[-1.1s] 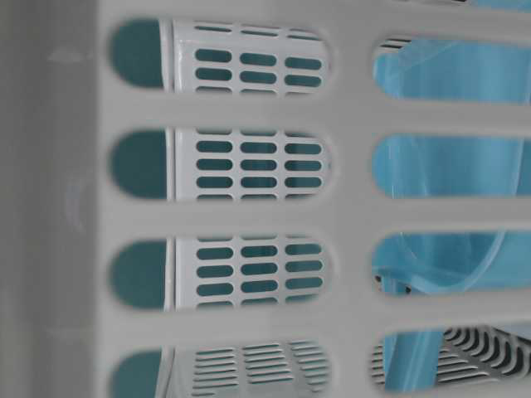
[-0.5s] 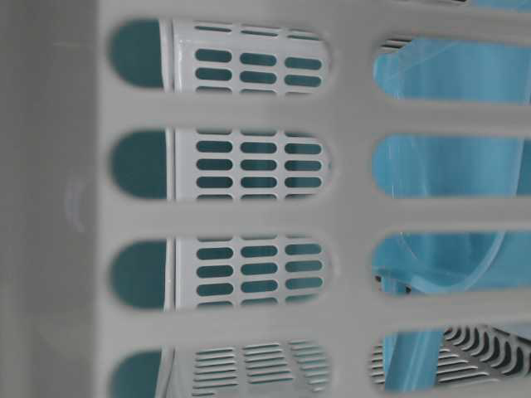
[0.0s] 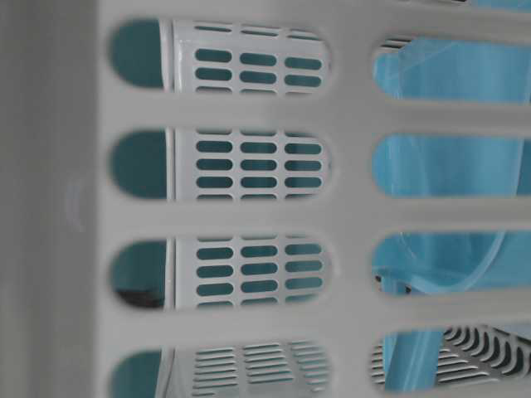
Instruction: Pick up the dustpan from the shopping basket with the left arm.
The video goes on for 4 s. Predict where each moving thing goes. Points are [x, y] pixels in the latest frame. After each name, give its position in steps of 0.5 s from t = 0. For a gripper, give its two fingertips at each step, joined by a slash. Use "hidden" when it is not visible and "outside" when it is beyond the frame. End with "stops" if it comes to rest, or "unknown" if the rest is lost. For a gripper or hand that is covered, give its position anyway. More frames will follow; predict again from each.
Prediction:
blue dustpan: [460, 174] [460, 167] [459, 161] [459, 154] hidden hidden hidden hidden hidden
black gripper: [164, 302]/[156, 325] [240, 302]/[240, 325] [316, 302]/[324, 325] [390, 302]/[407, 325] outside outside outside outside outside

